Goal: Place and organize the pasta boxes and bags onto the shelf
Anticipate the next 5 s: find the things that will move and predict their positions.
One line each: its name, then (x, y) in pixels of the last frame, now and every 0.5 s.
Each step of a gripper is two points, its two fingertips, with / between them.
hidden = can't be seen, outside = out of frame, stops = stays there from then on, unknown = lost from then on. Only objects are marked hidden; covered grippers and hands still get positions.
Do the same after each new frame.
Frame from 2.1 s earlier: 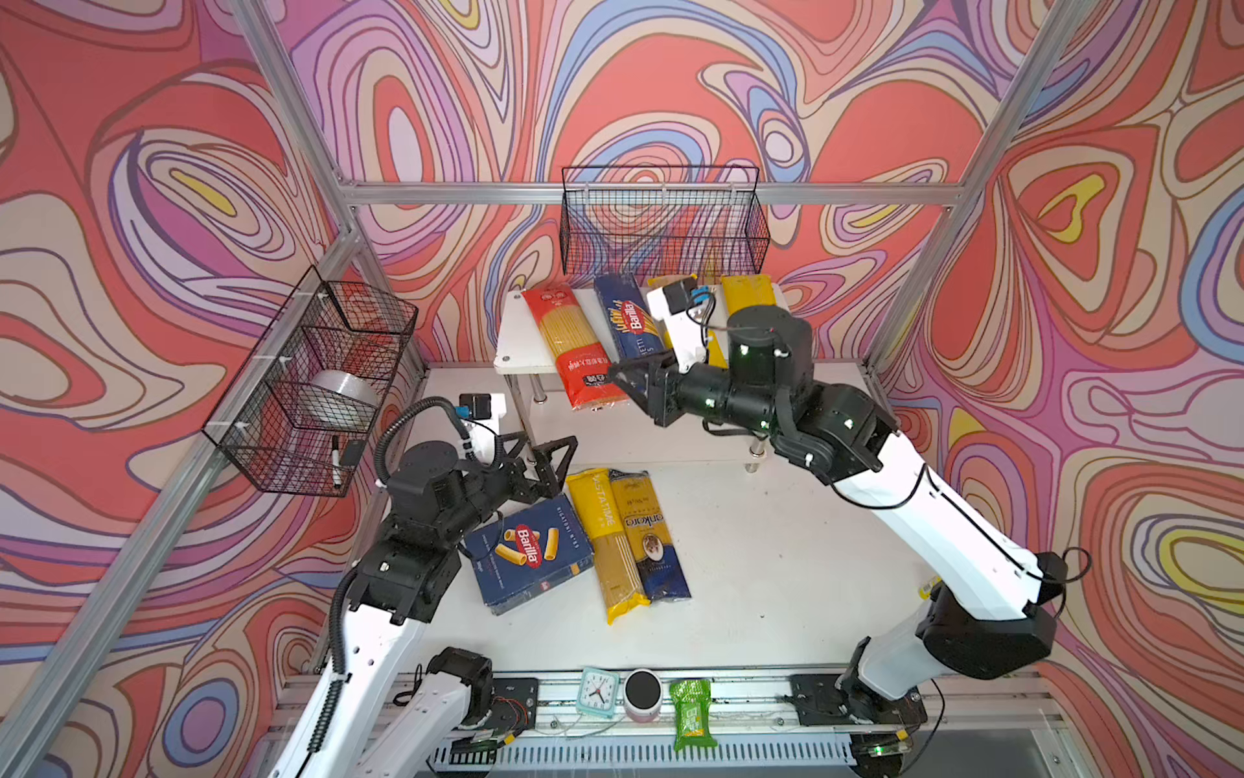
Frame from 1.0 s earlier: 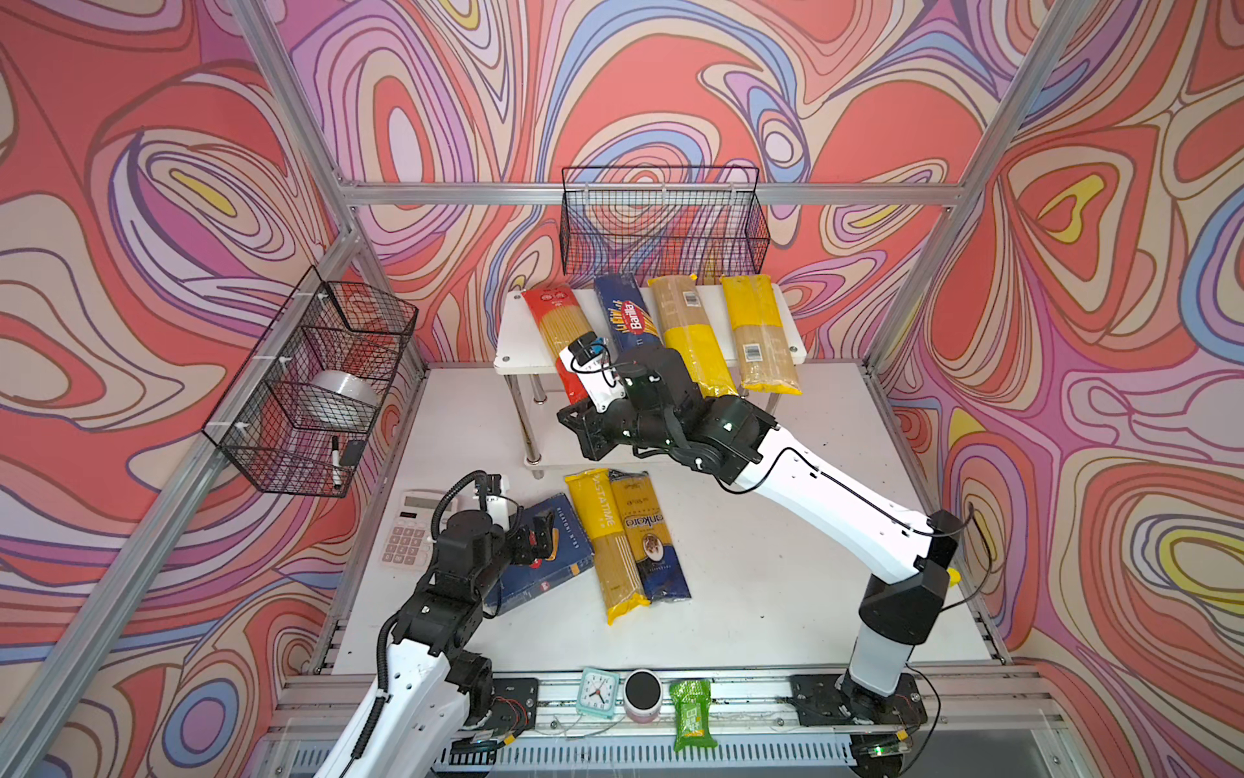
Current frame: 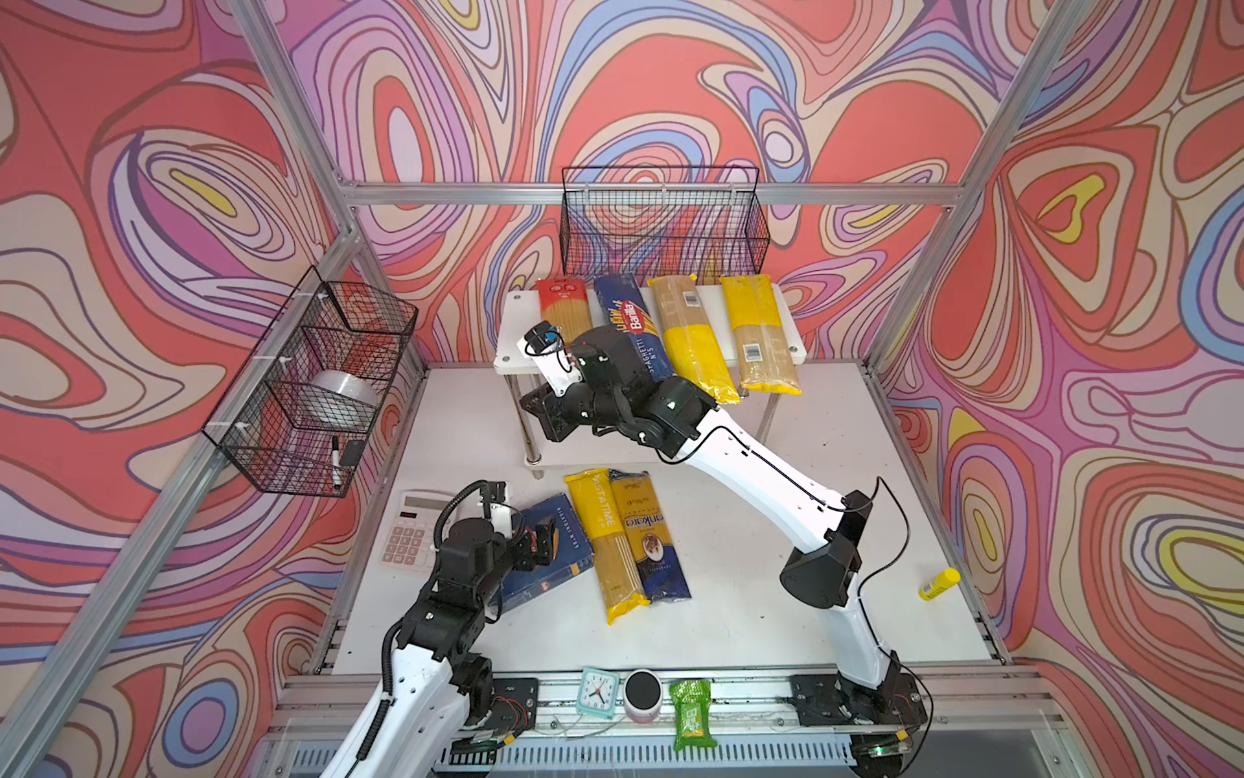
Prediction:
robot's right gripper: (523, 402)/(523, 402) (541, 438)/(545, 435) (614, 504)/(619, 498) (669, 559)/(682, 550) (642, 570)/(672, 552) (642, 567)/(672, 552) (640, 563)/(671, 550) (665, 559)/(698, 546) (654, 562)/(689, 538) (655, 558)/(690, 535) (657, 551)/(681, 536)

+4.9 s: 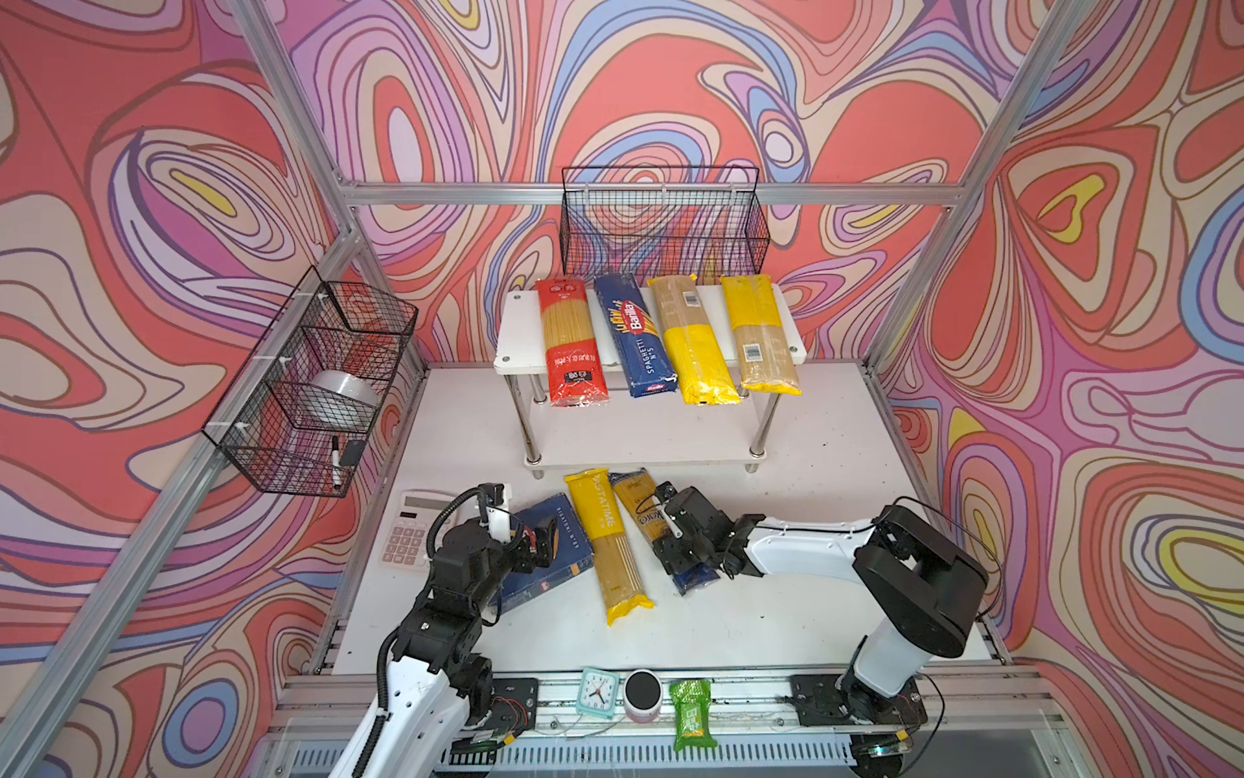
navy and gold spaghetti bag: (665, 531) (665, 532) (673, 538) (690, 543) (700, 531) (716, 508) (733, 484) (731, 461) (731, 445) (730, 433) (728, 427)
robot's right gripper: (655, 552)/(683, 535) (661, 548)/(676, 540) (671, 558)/(685, 551) (688, 558)/(700, 553) (699, 547)/(710, 543) (705, 528)/(717, 524) (727, 501)/(739, 499) (728, 479)/(739, 478) (728, 458)/(738, 458) (726, 448)/(736, 448) (725, 439)/(735, 439)

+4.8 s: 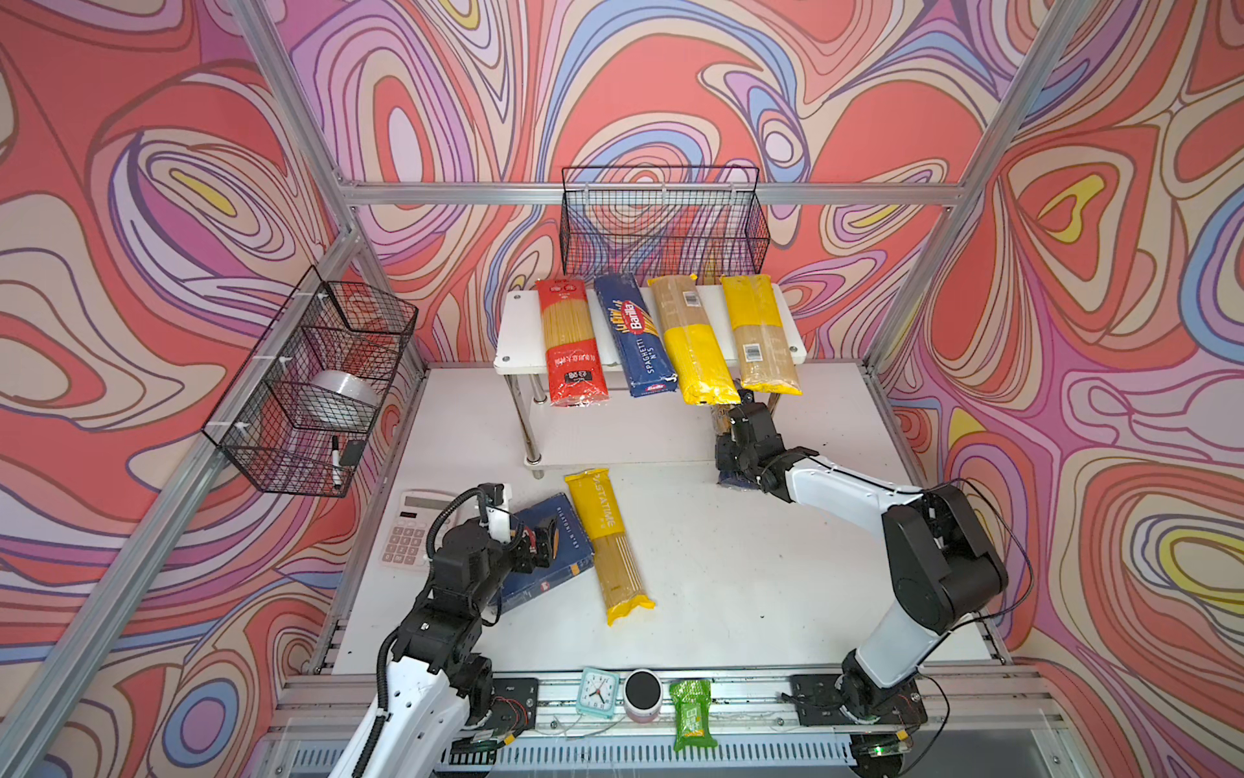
robot's right gripper: (725, 442)/(735, 442) (719, 436)/(741, 436) (727, 430)/(753, 432) (722, 462)/(747, 461) (677, 521)/(703, 511) (630, 575)/(663, 552) (619, 583)/(659, 563) (597, 577)/(638, 556) (599, 584)/(639, 562) (604, 582)/(638, 564) (613, 577)/(634, 567)

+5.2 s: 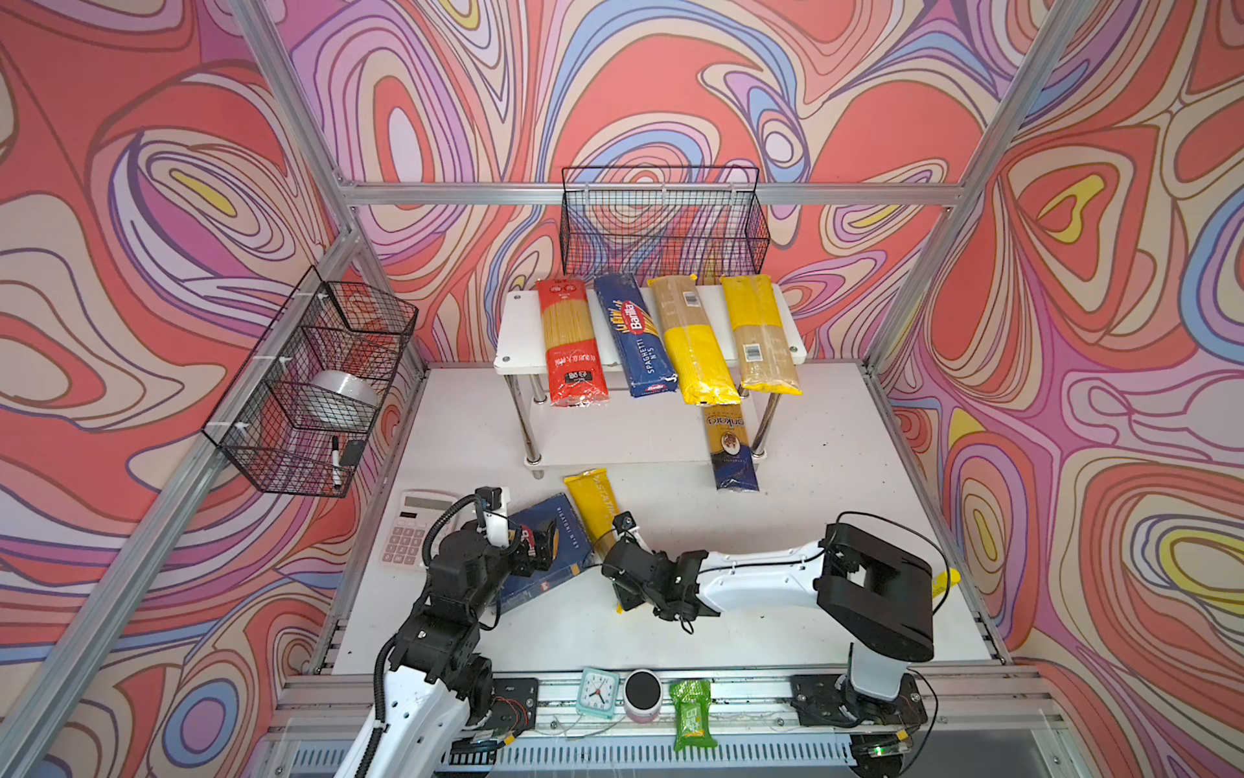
yellow spaghetti bag: (612, 543) (621, 544) (629, 545) (638, 542) (648, 530) (661, 510) (674, 474) (686, 447) (691, 434) stops
robot's right gripper: (618, 576)/(635, 569) (625, 576)/(637, 571) (643, 579)/(653, 574) (649, 575)/(659, 570) (661, 561)/(671, 557) (673, 547)/(683, 543) (690, 510)/(700, 508) (690, 485)/(700, 484) (693, 466)/(703, 466) (690, 461)/(699, 461) (694, 456)/(704, 456)

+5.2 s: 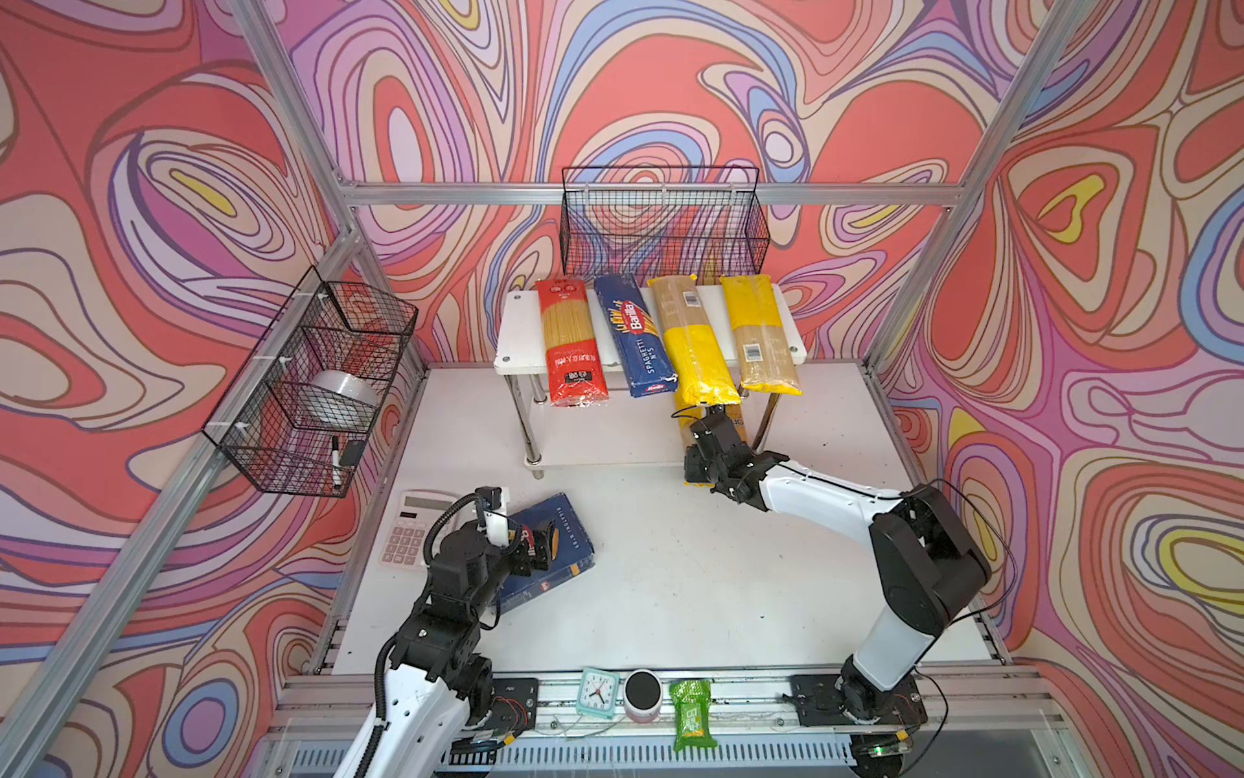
blue Barilla pasta box: (529, 552) (529, 552) (529, 552) (529, 552) (529, 552) (529, 552) (532, 551) (546, 548) (559, 545) stops
robot's left gripper: (503, 514)/(552, 519) (495, 514)/(546, 517) (487, 518)/(538, 516) (455, 546)/(506, 522) (449, 560)/(497, 529) (456, 565)/(502, 534) (475, 555)/(517, 525) (489, 546)/(530, 521) (513, 541)/(550, 522) (509, 558)/(548, 539) (520, 560)/(557, 544)
robot's right gripper: (693, 455)/(705, 456) (687, 431)/(711, 433) (691, 444)/(717, 443) (678, 476)/(702, 474) (652, 502)/(668, 495) (601, 537)/(617, 527) (586, 530)/(604, 521) (578, 529)/(594, 522) (598, 541)/(615, 535) (605, 544)/(622, 540) (602, 553)/(618, 548)

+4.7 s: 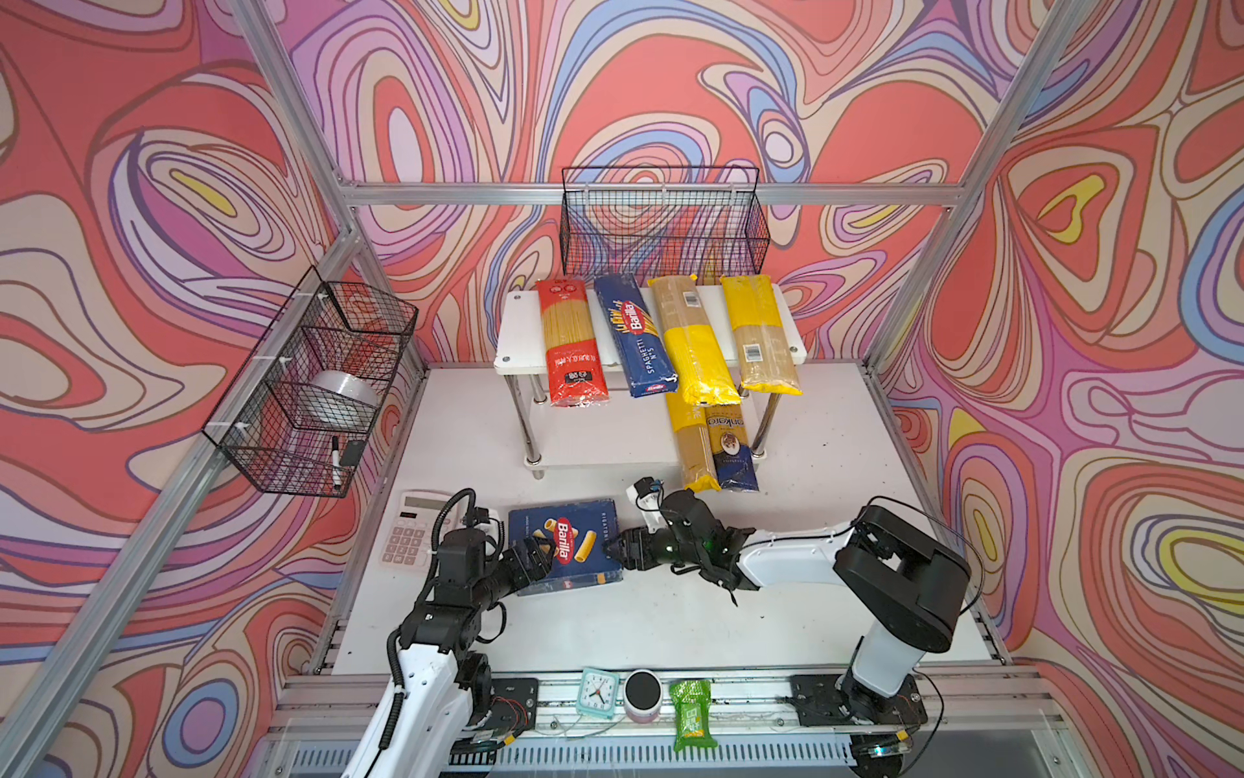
blue Barilla pasta box: (566, 545) (569, 542) (575, 536) (584, 524) (588, 503) (592, 483) (596, 460) (601, 448) (604, 440) stops
robot's left gripper: (516, 562)/(554, 544) (523, 557)/(560, 542) (531, 551)/(569, 539) (543, 545)/(581, 535) (545, 525)/(585, 516) (549, 493)/(590, 485) (555, 473)/(595, 465) (562, 459)/(601, 451) (563, 435)/(604, 431) (566, 428)/(607, 424) (552, 437)/(598, 434)
robot's right gripper: (603, 549)/(620, 544) (601, 551)/(617, 547) (606, 545)/(620, 541) (613, 533)/(628, 530) (612, 504)/(626, 500) (616, 488)/(632, 484) (619, 462)/(636, 458) (629, 449)/(644, 450) (630, 442)/(644, 444) (630, 429)/(645, 431) (625, 429)/(645, 431)

